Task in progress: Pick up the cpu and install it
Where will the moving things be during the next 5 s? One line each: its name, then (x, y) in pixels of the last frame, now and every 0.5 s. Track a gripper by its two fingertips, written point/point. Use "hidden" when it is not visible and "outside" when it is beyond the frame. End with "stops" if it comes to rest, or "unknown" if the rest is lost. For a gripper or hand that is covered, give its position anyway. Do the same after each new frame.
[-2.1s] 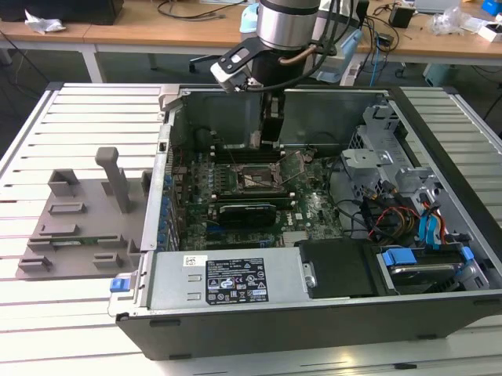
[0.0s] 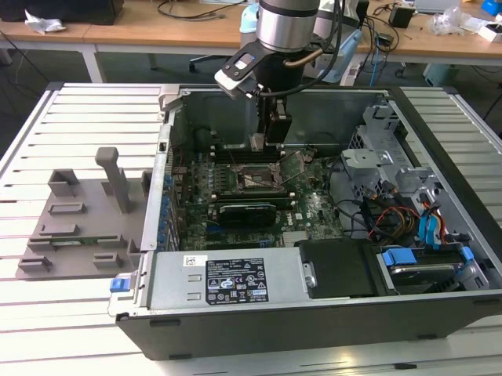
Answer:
square silver CPU: (260, 142) (260, 142) (260, 143) (260, 143) (260, 144) (259, 146) (259, 147) (259, 149) (259, 152) (258, 157) (258, 163)
gripper: (267, 154)/(263, 138) (267, 154)/(263, 138) (267, 154)/(263, 138) (267, 155)/(263, 139) (267, 156)/(263, 140) (267, 157)/(263, 141) (266, 158)/(263, 142) (266, 161)/(262, 145) (266, 163)/(262, 147) (264, 175)/(260, 159) (262, 179)/(259, 163)

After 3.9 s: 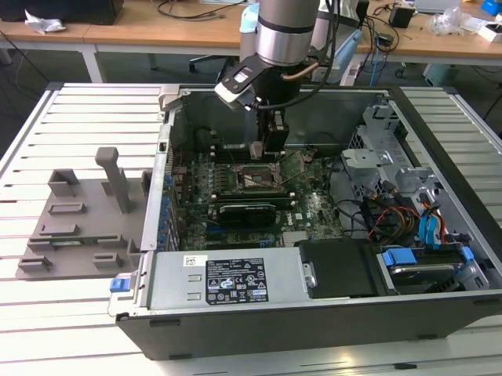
square silver CPU: (259, 150) (258, 156) (258, 162) (258, 167) (257, 171) (257, 173) stops
gripper: (266, 162)/(262, 146) (264, 173)/(260, 157) (262, 179)/(259, 163) (262, 181)/(258, 165) (261, 183)/(258, 167) (260, 185)/(257, 169) stops

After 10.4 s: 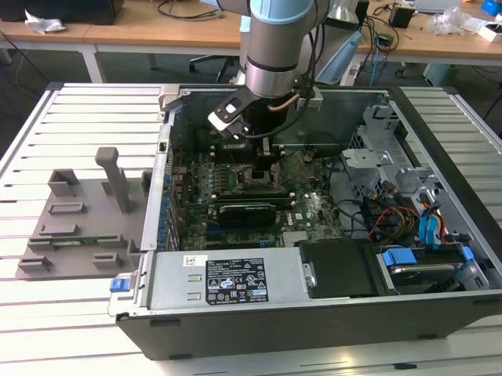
gripper: (257, 179)/(254, 164) (256, 174)/(255, 170) (256, 172)/(256, 172) (256, 173)/(256, 173) (255, 176)/(255, 175) (256, 176)/(256, 176) (257, 177)/(257, 177) (258, 177)/(258, 177) (258, 174)/(258, 174) (259, 171)/(259, 171) (259, 169)/(259, 168)

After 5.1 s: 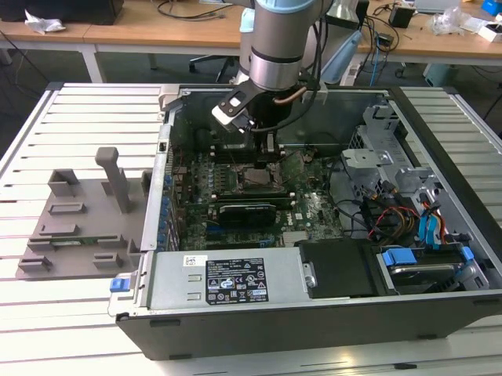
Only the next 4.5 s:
gripper: (259, 168)/(259, 168) (259, 165)/(259, 165) (260, 162)/(260, 162) (260, 158)/(260, 157) (261, 154)/(261, 154) (261, 149)/(261, 149) (262, 146)/(262, 146) stops

